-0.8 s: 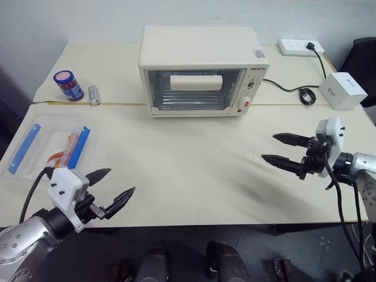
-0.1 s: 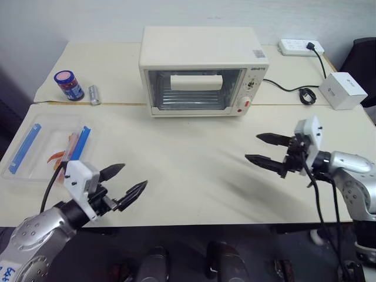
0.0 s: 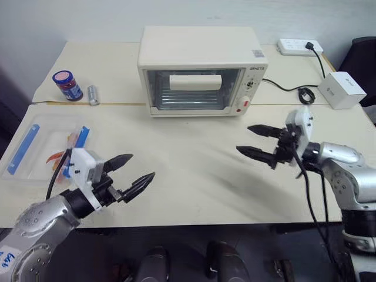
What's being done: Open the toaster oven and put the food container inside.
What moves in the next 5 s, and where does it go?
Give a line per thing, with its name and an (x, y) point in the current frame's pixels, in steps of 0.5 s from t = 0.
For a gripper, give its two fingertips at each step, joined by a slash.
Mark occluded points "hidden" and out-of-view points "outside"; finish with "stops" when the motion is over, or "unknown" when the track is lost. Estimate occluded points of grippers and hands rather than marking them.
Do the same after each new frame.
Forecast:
glass toaster oven door with white handle: (194, 91) (194, 91) (193, 101) (190, 113) (191, 122) (193, 129) (195, 136) stops
clear food container with blue latches: (49, 147) (49, 147) (49, 147) (44, 150) (44, 149) (49, 147) (55, 145) (55, 145) (55, 144) (63, 139) (111, 130)
left gripper: (133, 155)/(155, 172) (128, 139)/(151, 160) (124, 112)/(139, 125) (140, 99)/(145, 105) (146, 111)/(151, 114) (122, 124)/(135, 127) (99, 136)/(119, 140) (29, 158)/(41, 159) (22, 166)/(28, 168) (30, 153)/(33, 155) (75, 124)/(78, 127)
right gripper: (247, 127)/(236, 147) (221, 96)/(210, 115) (209, 101)/(198, 122) (207, 118)/(196, 139) (219, 124)/(208, 146) (226, 122)/(221, 148) (233, 119)/(234, 149) (217, 115)/(221, 145) (220, 115)/(221, 145) (231, 117)/(230, 146) (248, 121)/(244, 148)

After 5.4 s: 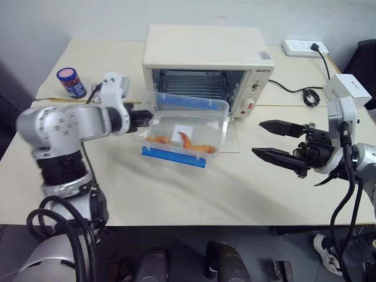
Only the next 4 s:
glass toaster oven door with white handle: (195, 136) (195, 136) (195, 136) (195, 136) (195, 136) (192, 136) (189, 137) (189, 135) (191, 123)
clear food container with blue latches: (184, 129) (190, 122) (197, 126) (199, 127) (197, 117) (193, 101) (189, 91) stops
left gripper: (150, 113)/(153, 116) (162, 104)/(164, 108) (142, 106)/(147, 109) (155, 135)/(158, 138) (171, 137)/(173, 140) (168, 107)/(171, 111) (142, 94)/(148, 102) (119, 112)/(127, 133) (105, 106)/(117, 135)
right gripper: (258, 124)/(251, 149) (265, 125)/(255, 150) (251, 134)/(243, 159) (223, 156)/(220, 167) (209, 148)/(208, 151) (209, 121)/(208, 124) (218, 133)/(217, 135) (226, 159)/(226, 162) (229, 127)/(227, 130)

